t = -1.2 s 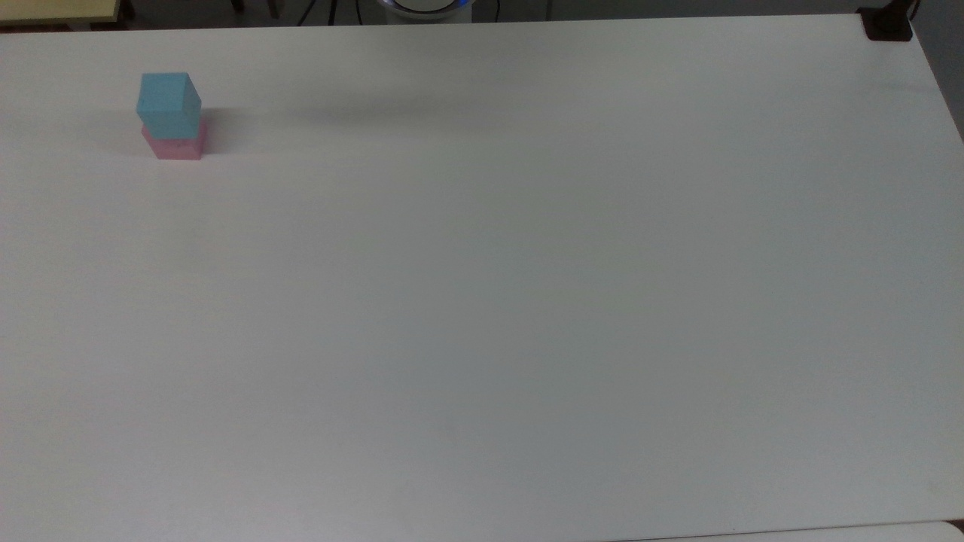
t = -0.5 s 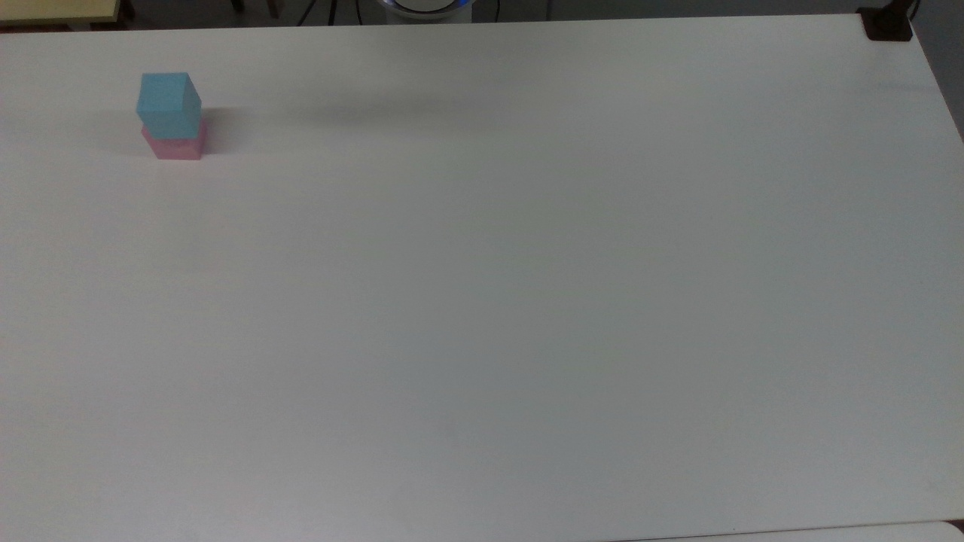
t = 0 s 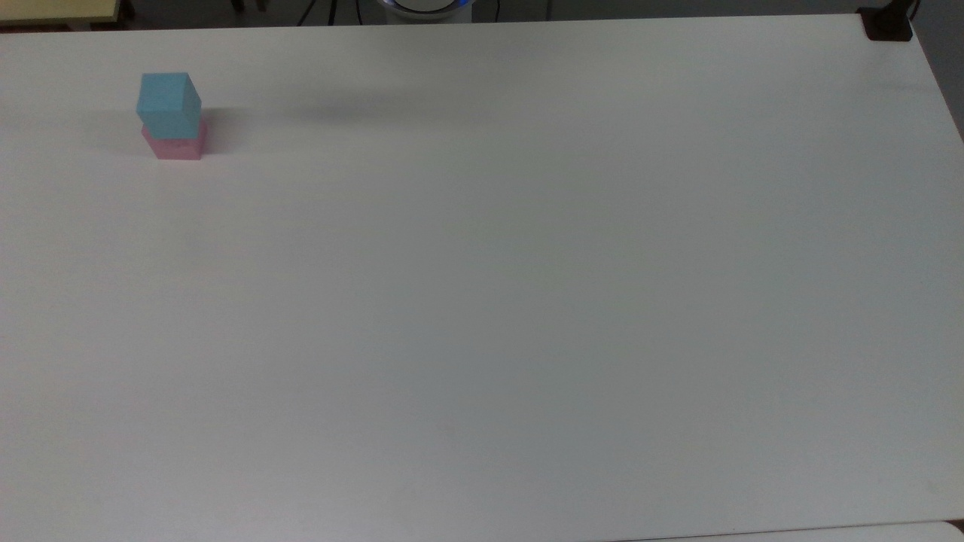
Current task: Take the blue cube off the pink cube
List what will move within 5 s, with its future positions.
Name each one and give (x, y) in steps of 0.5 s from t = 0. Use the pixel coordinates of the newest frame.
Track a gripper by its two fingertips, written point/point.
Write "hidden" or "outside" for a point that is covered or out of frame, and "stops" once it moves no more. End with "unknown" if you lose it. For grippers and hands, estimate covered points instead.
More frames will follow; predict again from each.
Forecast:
blue cube: (169, 105) (169, 105) (169, 105) (169, 105) (168, 106) (172, 108) (234, 124) (342, 160) (393, 198) (395, 206) (395, 206)
black robot gripper: (173, 2)/(262, 11) (105, 4)/(194, 5) (109, 50)/(188, 53) (119, 81)/(193, 84) (130, 92)/(190, 97) (142, 93)/(190, 102) (206, 110)/(254, 118) (316, 148)/(363, 153) (367, 187)/(414, 191) (349, 179)/(410, 184) (286, 87)/(367, 102)

